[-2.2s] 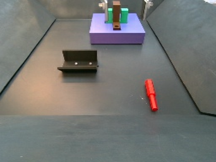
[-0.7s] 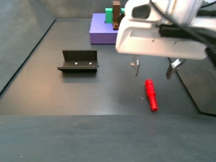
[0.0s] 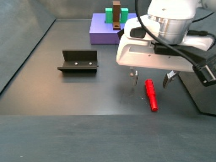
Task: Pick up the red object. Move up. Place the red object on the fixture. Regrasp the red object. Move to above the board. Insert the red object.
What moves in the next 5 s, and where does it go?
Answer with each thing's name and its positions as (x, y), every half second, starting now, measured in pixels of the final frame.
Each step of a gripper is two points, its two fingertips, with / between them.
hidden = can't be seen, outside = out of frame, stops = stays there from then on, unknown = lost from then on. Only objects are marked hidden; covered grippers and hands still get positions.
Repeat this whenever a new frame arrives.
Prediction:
red peg: (151, 94) (151, 94) (151, 94) (151, 93) (153, 91) (155, 90) (161, 81) (156, 71) (143, 59) (131, 45) (118, 30)
gripper: (134, 83)/(162, 86) (134, 85)/(161, 88) (139, 85)/(156, 87) (142, 83)/(154, 85) (144, 82)/(156, 84) (147, 82)/(159, 83) (152, 69)/(165, 70) (147, 64)/(161, 66) (134, 55)/(147, 56) (122, 41)/(135, 42) (112, 21)/(126, 22)

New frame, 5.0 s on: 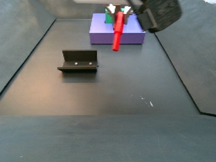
red peg: (118, 30) (109, 33) (99, 39) (91, 43) (84, 45) (78, 50) (75, 52) stops
gripper: (112, 21)/(126, 22) (104, 23)/(116, 25) (94, 30)/(106, 32) (87, 33)/(98, 36) (79, 32)/(90, 34) (71, 40)/(82, 41) (69, 43)/(80, 44) (69, 44)/(80, 45) (62, 43)/(85, 44) (58, 37)/(83, 38) (56, 35)/(82, 35)

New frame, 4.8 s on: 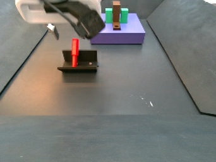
red peg: (75, 52) (75, 52) (75, 52) (75, 52) (75, 52) (75, 52) (75, 52) (75, 52) (77, 52) (79, 51) (76, 35)
gripper: (57, 37)/(82, 37) (58, 35)/(83, 34) (58, 33)/(84, 33) (60, 34)/(85, 35) (62, 41)/(87, 43) (61, 41)/(85, 44) (62, 45)/(86, 48) (69, 46)/(80, 47) (73, 45)/(84, 46) (74, 46)/(84, 47) (72, 39)/(83, 41)

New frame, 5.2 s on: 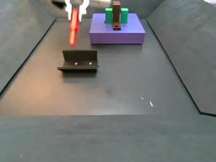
red peg: (74, 27) hidden hidden hidden hidden hidden (120, 2) (117, 9) (116, 12) (117, 13) (117, 14)
gripper: (68, 22)/(81, 23) outside outside outside outside outside outside outside (111, 6)/(120, 6) (111, 6)/(120, 6) (112, 7)/(121, 7)

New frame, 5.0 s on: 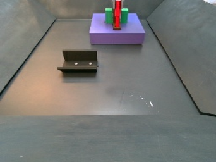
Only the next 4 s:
red peg: (117, 14) (118, 17) (117, 19) (117, 20) (116, 20) (116, 20) (116, 20) (116, 20) (117, 22)
gripper: (112, 7)/(121, 7) (112, 11)/(121, 11) (111, 15)/(120, 15) (111, 14)/(120, 14) (111, 15)/(120, 15) (111, 14)/(119, 14) (111, 15)/(120, 15) (111, 14)/(120, 14) (112, 18)/(121, 18)

